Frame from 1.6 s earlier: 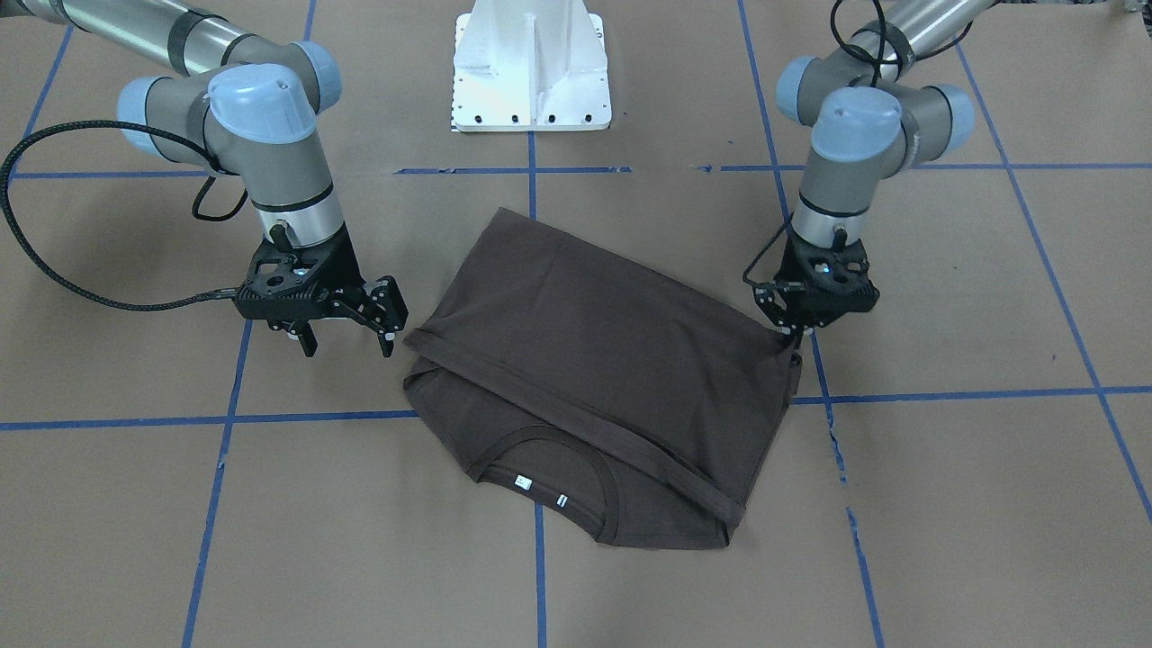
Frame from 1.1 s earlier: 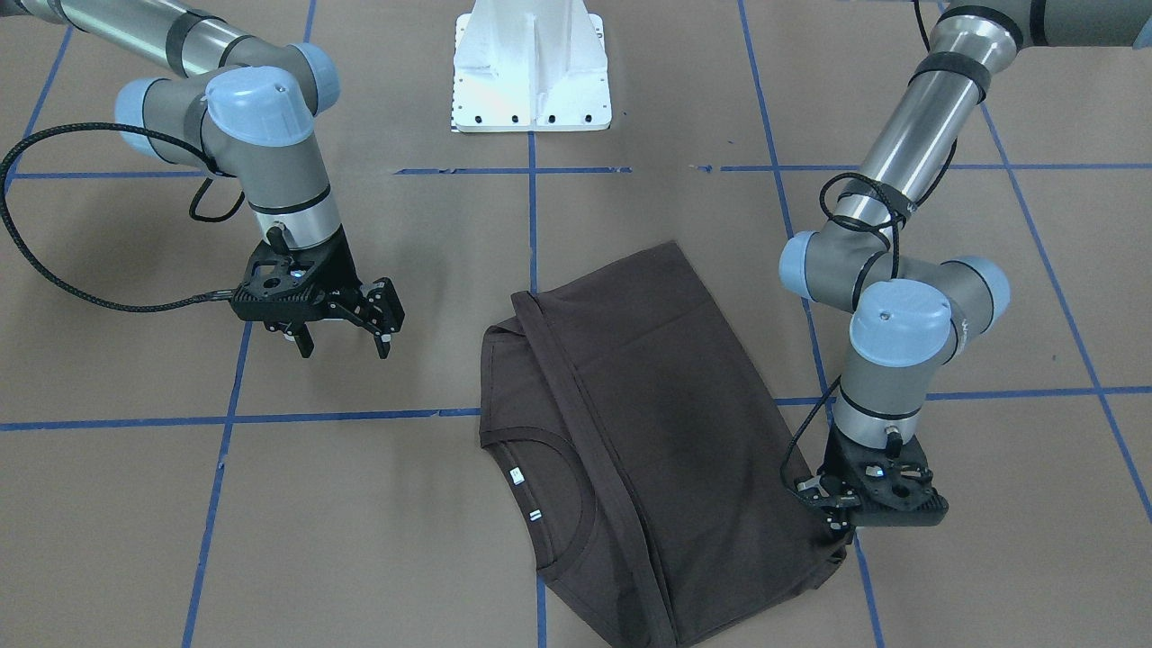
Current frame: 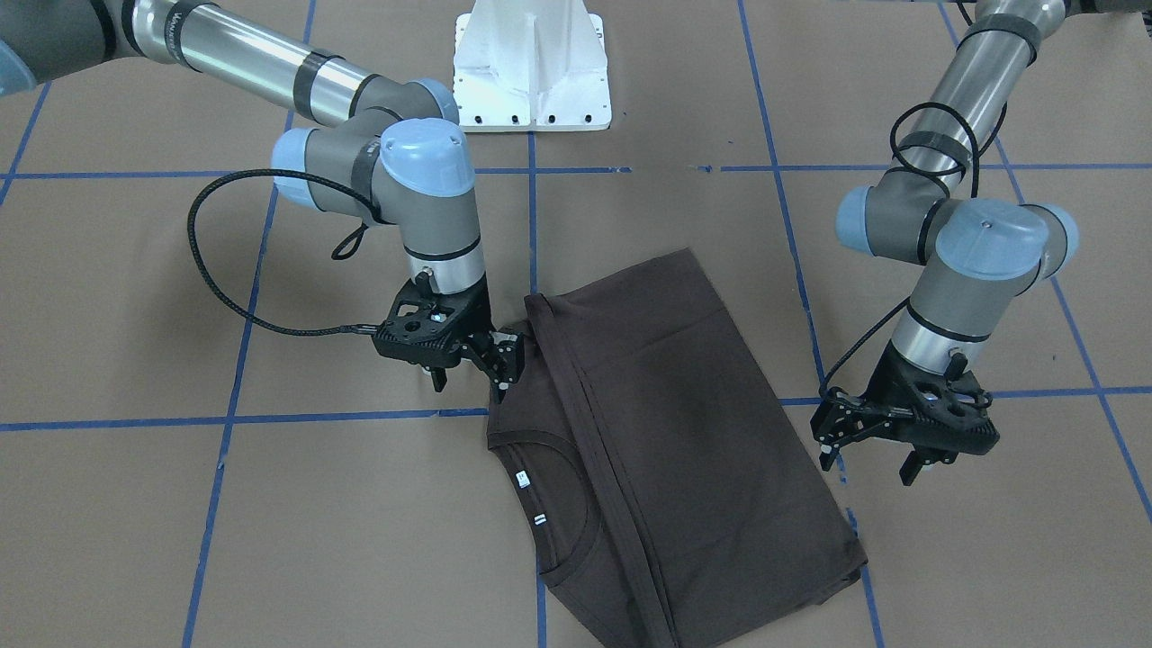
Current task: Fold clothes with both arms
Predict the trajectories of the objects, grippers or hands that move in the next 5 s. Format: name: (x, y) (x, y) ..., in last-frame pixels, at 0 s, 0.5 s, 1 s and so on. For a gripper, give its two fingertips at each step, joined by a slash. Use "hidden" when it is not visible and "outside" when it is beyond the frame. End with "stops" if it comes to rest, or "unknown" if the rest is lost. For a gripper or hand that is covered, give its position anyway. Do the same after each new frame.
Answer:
dark brown T-shirt: (670, 450) (670, 450) (670, 450) (670, 450) (670, 450) (670, 450) (670, 450) (670, 450) (636, 425) (581, 386) (526, 346)
robot's right gripper: (499, 397)/(442, 386) (510, 395)/(469, 387) (521, 392)/(482, 384) (526, 386)/(487, 378) (526, 383)/(488, 376) (525, 383)/(487, 376) (522, 384)/(491, 377) (505, 382)/(504, 382) (494, 368)/(492, 368) (443, 284)/(441, 284) (412, 229)/(411, 229)

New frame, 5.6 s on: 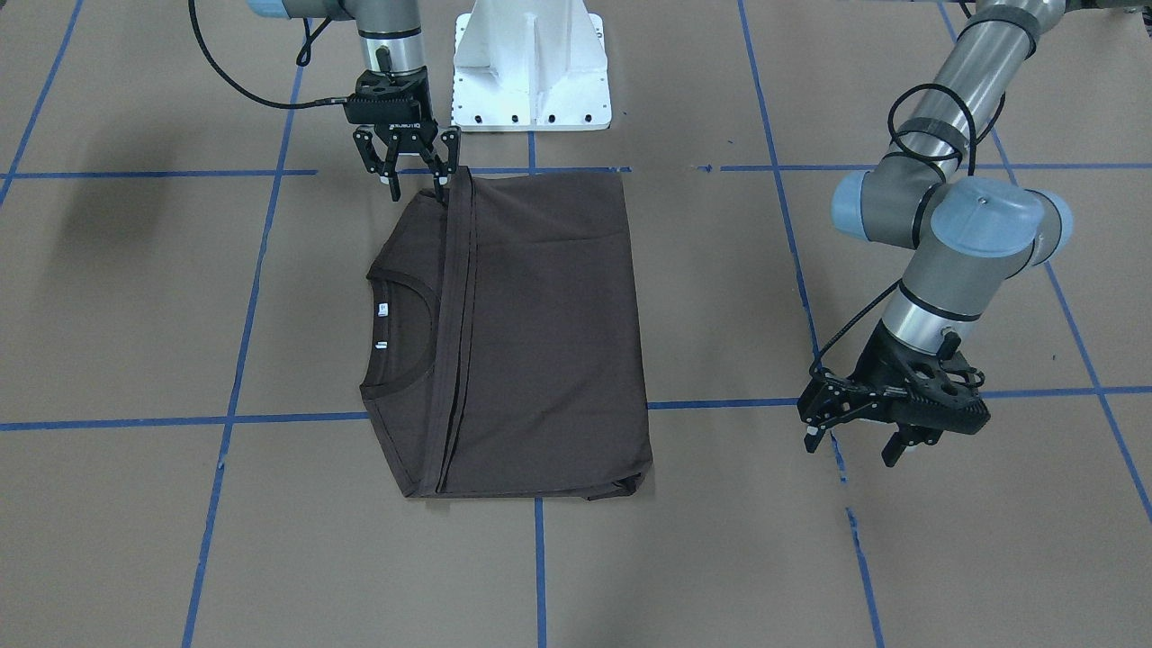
robot's left gripper: (883, 462)/(811, 448) (878, 447)/(808, 432) (878, 445)/(808, 431) (878, 445)/(809, 431) (879, 445)/(810, 431) (880, 445)/(810, 431) (880, 445)/(810, 431) (880, 445)/(810, 431) (880, 446)/(810, 431) (880, 446)/(810, 431) (872, 441)/(803, 426)
robot's right gripper: (439, 200)/(401, 200) (475, 164)/(416, 168) (471, 168)/(430, 172) (470, 167)/(440, 171) (472, 167)/(446, 170) (467, 170)/(451, 172) (462, 172)/(462, 172) (453, 174)/(452, 174) (437, 167)/(436, 167) (436, 163)/(432, 163) (466, 145)/(415, 148)

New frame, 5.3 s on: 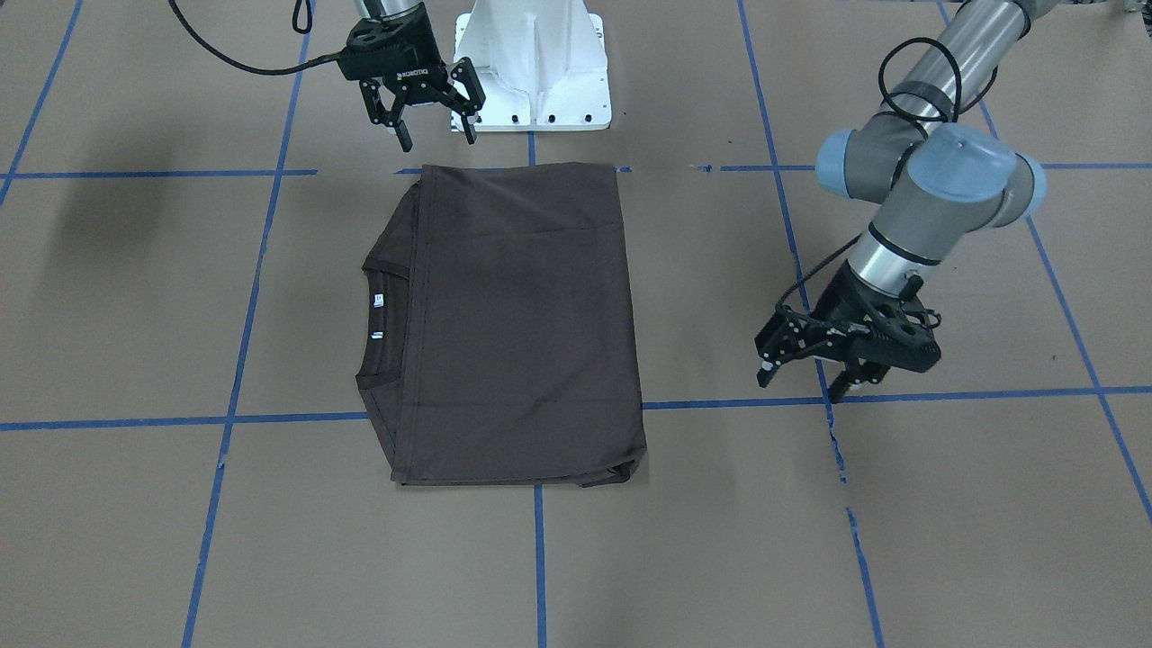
robot's left gripper: (824, 395)/(760, 380) (707, 252)/(656, 241) (639, 195)/(612, 195) (625, 177)/(601, 178) (613, 173)/(592, 174) (612, 171)/(591, 172) (609, 171)/(593, 172) (601, 171)/(600, 171) stops
robot's right gripper: (471, 143)/(412, 151) (462, 154)/(404, 161) (458, 158)/(400, 164) (456, 159)/(399, 164) (453, 160)/(396, 165) (453, 160)/(396, 166) (452, 161)/(395, 166) (449, 164)/(394, 167) (432, 180)/(389, 170) (437, 188)/(400, 176) (444, 190)/(409, 179)

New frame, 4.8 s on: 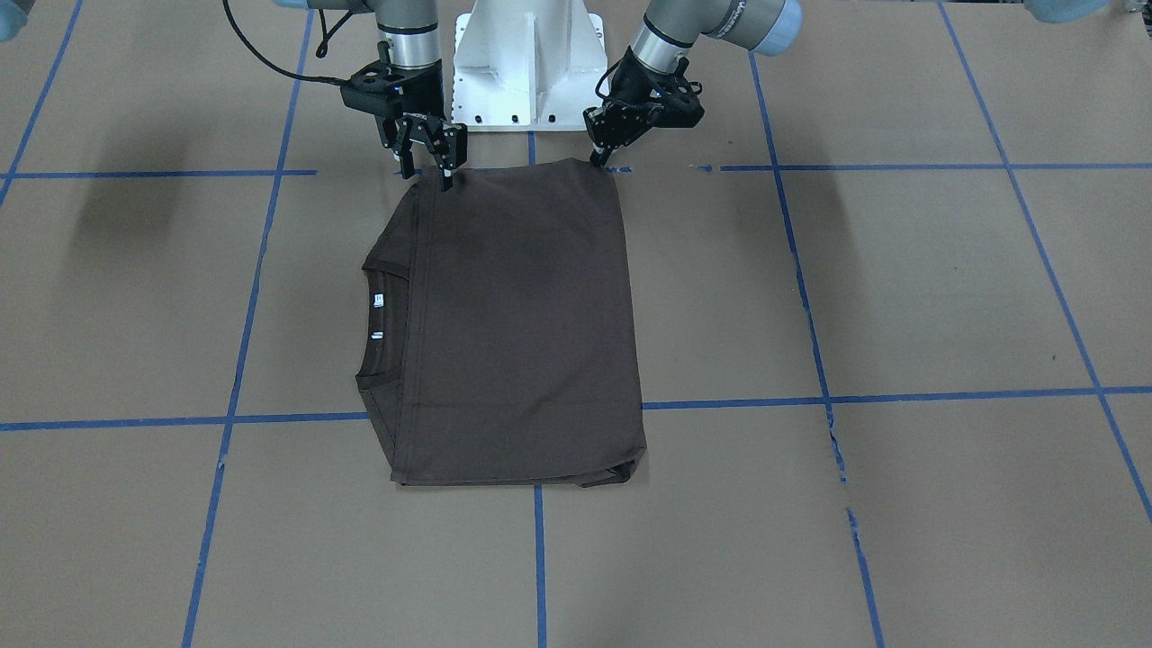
dark brown T-shirt: (509, 329) (509, 329) (509, 329) (509, 328) (509, 328) (512, 285) (516, 239) (519, 205) (524, 233) (529, 262) (528, 268)
robot's left gripper: (596, 167)/(595, 167) (596, 166)/(595, 167) (596, 167)/(595, 167) (596, 166)/(595, 166) (595, 164)/(594, 164) (594, 162)/(593, 162) (593, 95)/(592, 95) (604, 23)/(603, 23) (613, 84)/(611, 84) (632, 178)/(631, 178) (638, 227)/(637, 227)
robot's right gripper: (445, 189)/(410, 178) (442, 191)/(408, 179) (439, 195)/(406, 184) (439, 195)/(407, 184) (433, 194)/(415, 188) (426, 191)/(424, 191) (432, 143)/(430, 142) (422, 77)/(420, 76) (429, 141)/(427, 140) (446, 220)/(444, 219) (451, 287)/(449, 286)

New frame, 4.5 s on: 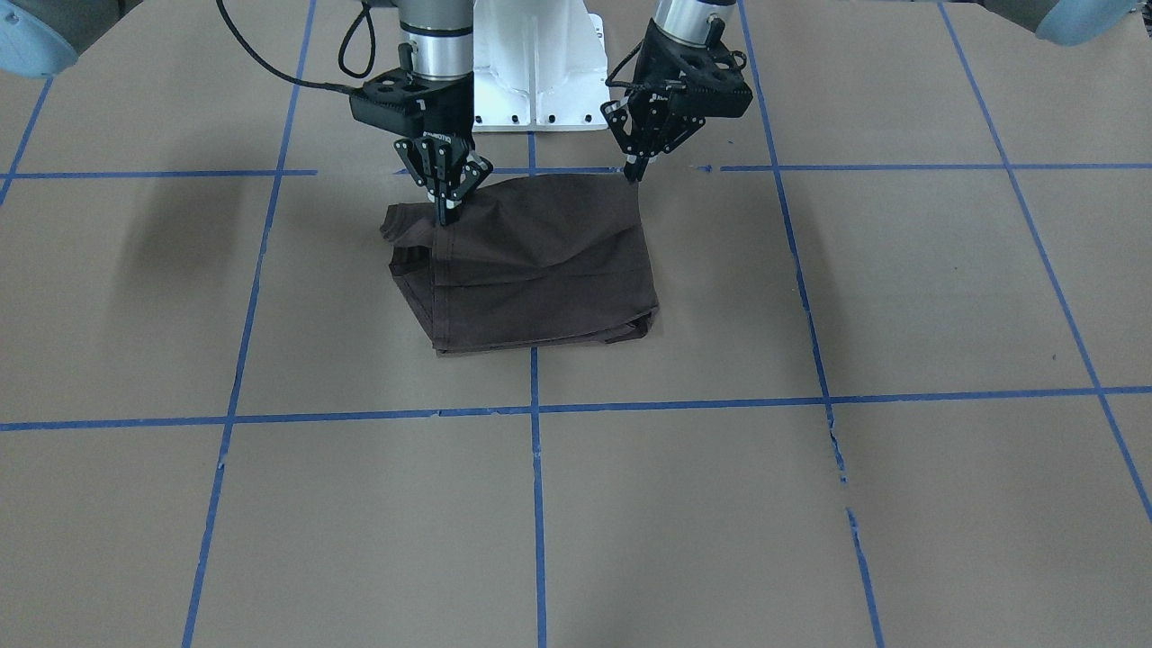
dark brown T-shirt: (529, 263) (528, 269) (526, 274) (526, 275) (526, 275) (526, 275) (526, 275) (526, 275) (526, 284) stops
robot's left gripper: (633, 179)/(631, 179) (638, 227)/(637, 227) (641, 248)/(640, 249) (650, 278)/(648, 278) (654, 284)/(638, 285) (697, 292)/(636, 291) (706, 294)/(642, 291) (706, 294)/(642, 291) (707, 293)/(644, 290) (703, 293)/(641, 291) (666, 273)/(608, 270)
robot's right gripper: (446, 222)/(444, 221) (451, 288)/(449, 287) (448, 301)/(446, 301) (446, 304)/(444, 303) (471, 304)/(432, 293) (515, 266)/(454, 257) (516, 266)/(456, 263) (498, 286)/(438, 285) (464, 346)/(398, 344) (453, 396)/(380, 393) (462, 385)/(388, 387)

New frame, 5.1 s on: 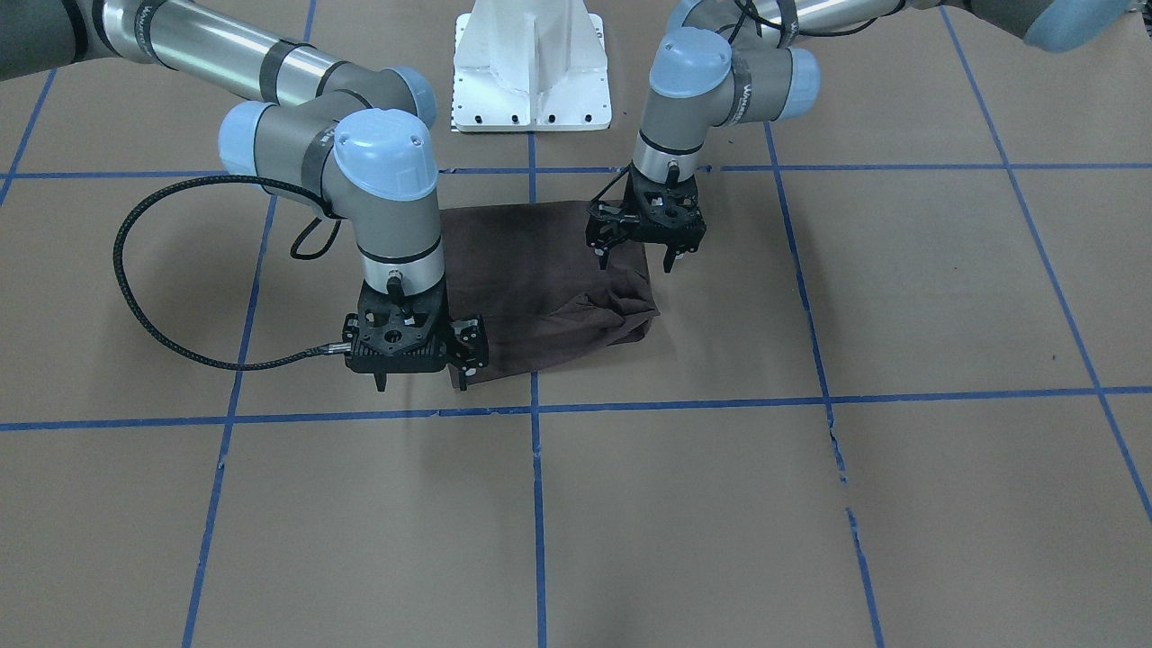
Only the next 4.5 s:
robot's left gripper: (664, 271)/(606, 268) (662, 288)/(604, 287) (702, 361)/(641, 367) (721, 389)/(658, 393) (703, 354)/(640, 352) (687, 336)/(627, 332) (705, 335)/(646, 332) (717, 341)/(658, 339) (730, 352)/(668, 346) (763, 319)/(698, 307)
robot's right gripper: (461, 385)/(387, 386) (457, 385)/(383, 386) (456, 385)/(382, 386) (460, 384)/(387, 386) (462, 383)/(389, 385) (459, 383)/(386, 385) (457, 383)/(384, 386) (456, 384)/(383, 386) (459, 380)/(386, 383) (396, 356)/(320, 363)

